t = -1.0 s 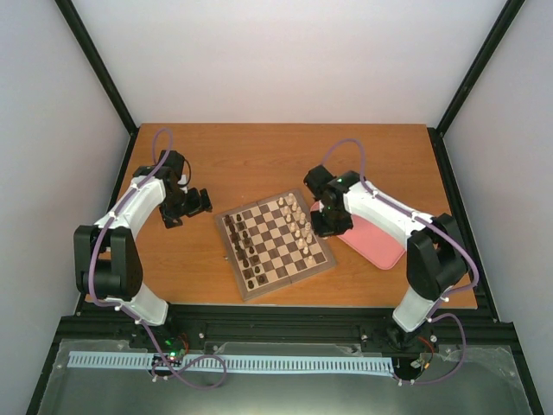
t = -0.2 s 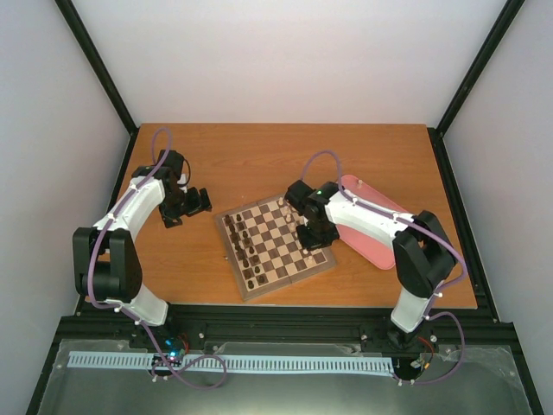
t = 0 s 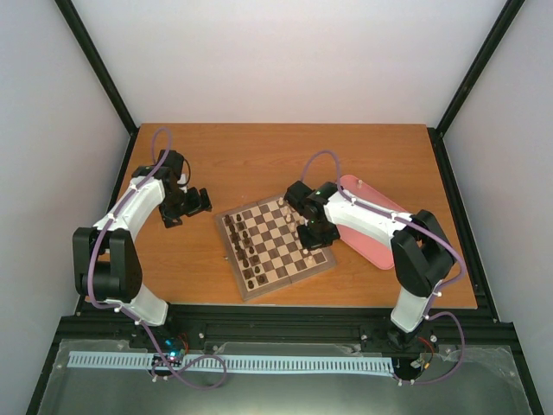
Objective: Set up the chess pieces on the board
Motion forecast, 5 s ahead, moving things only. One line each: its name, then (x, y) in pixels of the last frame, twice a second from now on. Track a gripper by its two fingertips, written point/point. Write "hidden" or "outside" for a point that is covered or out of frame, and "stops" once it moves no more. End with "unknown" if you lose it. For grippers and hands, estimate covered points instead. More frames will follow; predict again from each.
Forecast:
robot's right gripper: (314, 247)/(319, 246) (315, 248)/(319, 247) (314, 247)/(318, 245) (312, 247)/(319, 245) (311, 247)/(321, 244) (329, 209)/(350, 208) (345, 182)/(362, 185) (351, 180)/(368, 182) (357, 185)/(361, 185) (359, 187)/(361, 187) (334, 231)/(336, 231)

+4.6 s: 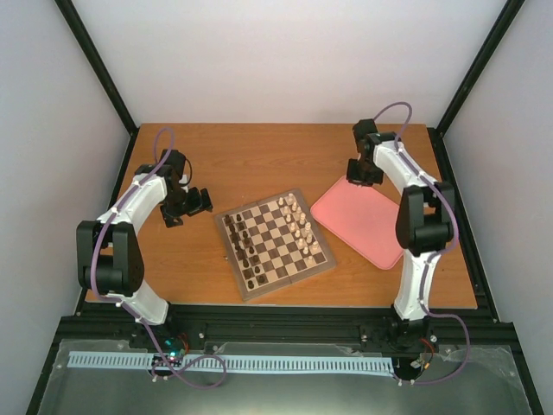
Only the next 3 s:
robot's right gripper: (358, 184)/(360, 184) (333, 245)/(335, 244) (319, 254)/(321, 253) (318, 256)/(321, 255) (318, 256)/(321, 256) (316, 258)/(325, 256) (306, 234)/(338, 228)

